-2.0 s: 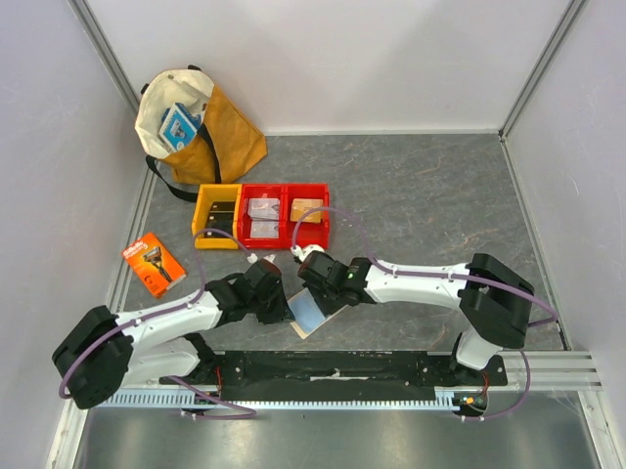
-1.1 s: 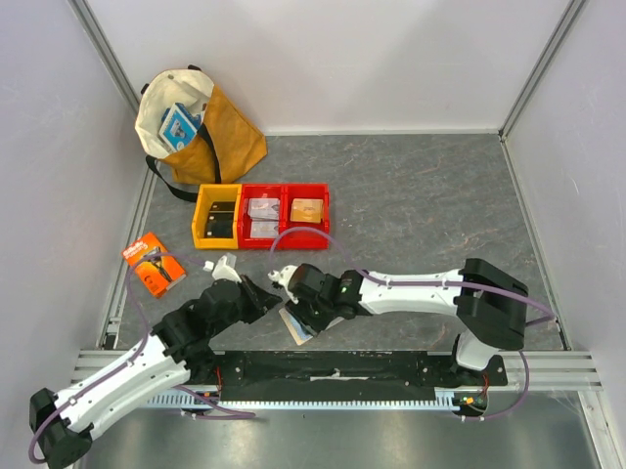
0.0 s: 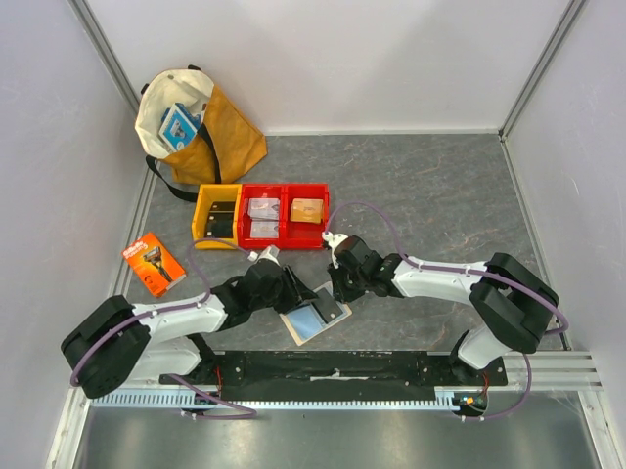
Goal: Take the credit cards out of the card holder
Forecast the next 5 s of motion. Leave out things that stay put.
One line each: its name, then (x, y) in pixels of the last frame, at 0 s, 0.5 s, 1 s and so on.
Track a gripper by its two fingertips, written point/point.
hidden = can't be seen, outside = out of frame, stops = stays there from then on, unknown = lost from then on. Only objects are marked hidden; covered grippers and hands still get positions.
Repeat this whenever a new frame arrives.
beige card holder with blue sleeves: (316, 314) (316, 314) (316, 314) (315, 316) (315, 316) (327, 300) stops
black credit card: (327, 305) (326, 305) (324, 306) (319, 309) (313, 312) (310, 307) (314, 297) (329, 303) (329, 280) (330, 257) (335, 239)
robot's left gripper: (310, 301)/(317, 296) (310, 306)/(316, 301) (311, 305)/(311, 305) (307, 308)/(307, 308) (302, 311)/(302, 311) (300, 306)/(300, 306) (302, 298)/(302, 298) (319, 302)/(319, 302) (328, 302)/(328, 302) (297, 254)/(315, 262) (310, 250)/(321, 250)
robot's right gripper: (335, 297)/(336, 297) (332, 297)/(333, 297) (332, 297)/(332, 297) (330, 296)/(330, 296) (332, 293)/(332, 293) (347, 283)/(353, 281) (329, 282)/(343, 269) (327, 293)/(330, 279) (333, 298)/(333, 298) (334, 244)/(334, 244) (346, 229)/(346, 229)

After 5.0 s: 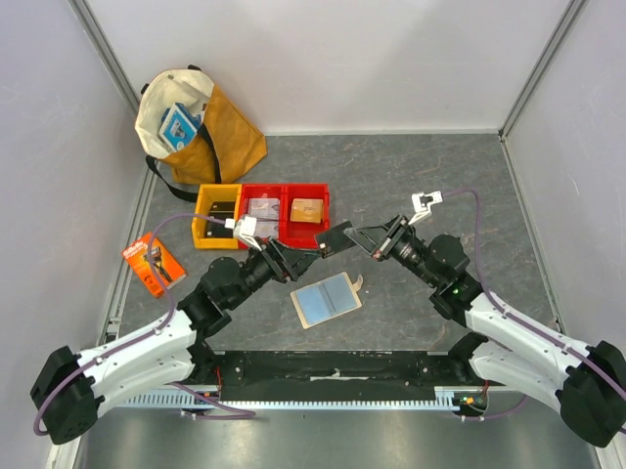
black credit card: (335, 239) (335, 240) (332, 244) (330, 251) (331, 246) (329, 238) (329, 237) (315, 233) (267, 223) (221, 214) (221, 214)
robot's left gripper: (307, 250)/(320, 251) (323, 242)/(328, 243) (324, 243)/(324, 243) (324, 254)/(324, 254) (313, 246)/(320, 250) (327, 245)/(332, 245) (327, 240)/(329, 240) (326, 238)/(326, 238) (259, 214)/(259, 214) (219, 217)/(219, 217) (214, 219)/(214, 219)
robot's right gripper: (346, 230)/(346, 230) (346, 230)/(346, 230) (342, 232)/(347, 231) (338, 247)/(338, 245) (343, 234)/(343, 234) (338, 234)/(338, 234) (340, 233)/(340, 233) (341, 233)/(343, 234) (350, 238)/(363, 241) (352, 244)/(370, 244) (356, 245)/(375, 245)

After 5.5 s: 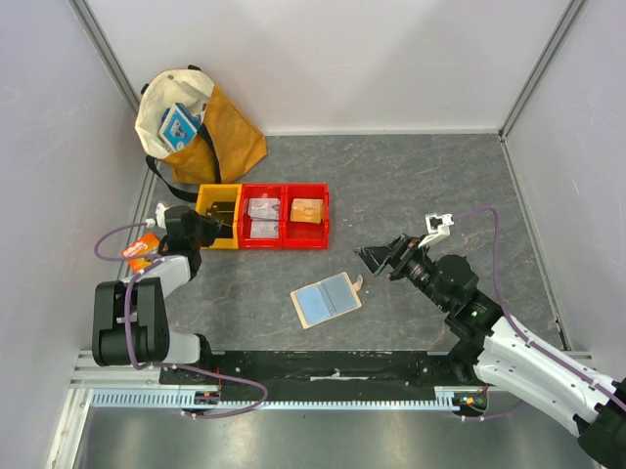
robot's left gripper: (220, 220)/(220, 219) (212, 224)/(220, 208) (261, 237)/(273, 229) (311, 296)/(320, 295) (304, 311)/(307, 311) stops
robot's right gripper: (355, 248)/(374, 247) (351, 246)/(373, 245) (334, 266)/(354, 261) (333, 282)/(349, 277) (338, 289)/(347, 286) (338, 290)/(347, 287) (337, 291)/(343, 289) (318, 303)/(324, 301) (313, 297)/(323, 292) (334, 289)/(350, 283) (336, 292)/(349, 287)

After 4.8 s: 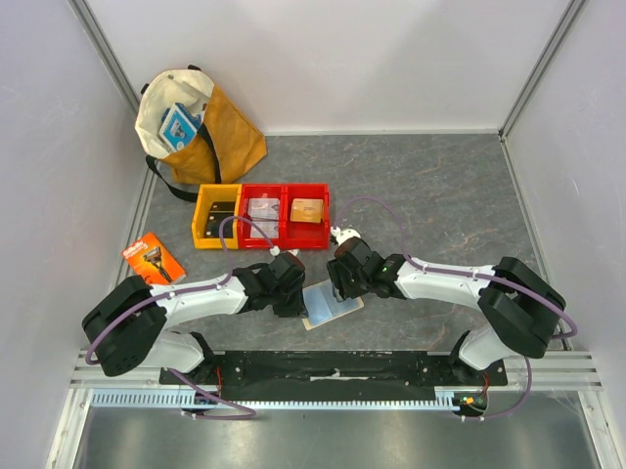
black credit card: hidden hidden hidden (340, 297) (339, 298) (337, 299) (337, 299) (336, 299) (332, 297) (325, 298) (319, 303)
robot's right gripper: (335, 292)/(351, 286) (337, 293)/(348, 288) (339, 291)/(342, 290) (322, 296)/(323, 296) (311, 307)/(313, 306) (329, 288)/(340, 284) (337, 293)/(348, 288) (338, 295)/(347, 291) (335, 293)/(339, 291) (322, 298)/(328, 295) (313, 309)/(321, 304)

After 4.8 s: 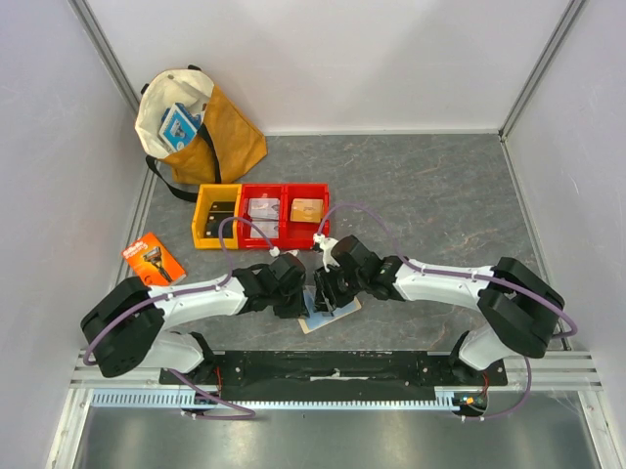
black credit card: (320, 301) (317, 306) (316, 307) (316, 307) (317, 307) (321, 305) (322, 304) (322, 304) (331, 296) (339, 280) (332, 266)
robot's left gripper: (307, 315)/(307, 315) (302, 318)/(303, 317) (303, 310)/(303, 310) (305, 312)/(305, 312) (305, 312)/(305, 312) (307, 311)/(307, 311) (307, 311)/(307, 311) (307, 311)/(307, 311) (307, 311)/(307, 311) (301, 303)/(314, 299) (309, 279)/(320, 277)
robot's right gripper: (314, 309)/(323, 304) (313, 305)/(321, 299) (323, 296)/(330, 294) (324, 300)/(327, 299) (323, 302)/(323, 302) (329, 299)/(329, 299) (328, 300)/(330, 300) (327, 301)/(327, 301) (341, 291)/(341, 291) (351, 275)/(351, 275) (339, 261)/(339, 261)

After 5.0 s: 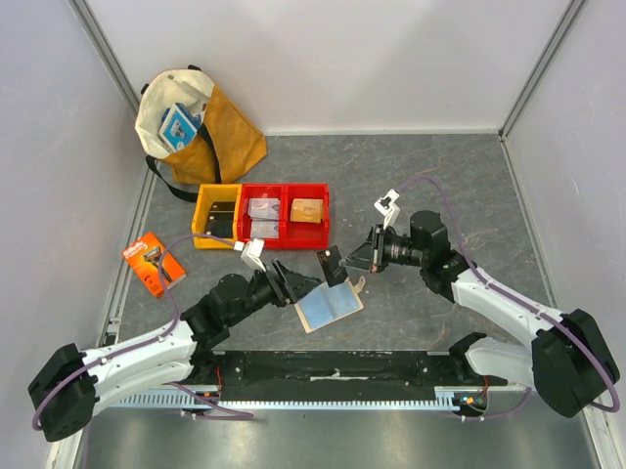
black credit card: (333, 266) (329, 266) (324, 260) (271, 237) (229, 221) (217, 216) stops
robot's left gripper: (308, 281)/(320, 279) (318, 267)/(324, 267) (321, 261)/(321, 261) (267, 234)/(267, 234) (216, 234)/(216, 234) (209, 210)/(209, 210) (210, 213)/(210, 213) (214, 223)/(214, 213) (212, 225)/(218, 204) (256, 251)/(271, 243) (294, 296)/(308, 293)
robot's right gripper: (340, 262)/(340, 262) (336, 262)/(336, 262) (336, 262)/(338, 261) (345, 256)/(361, 253) (354, 259)/(375, 254) (359, 263)/(381, 257) (360, 264)/(382, 257) (361, 266)/(383, 259) (362, 267)/(385, 260) (350, 283)/(369, 275) (335, 292)/(353, 287)

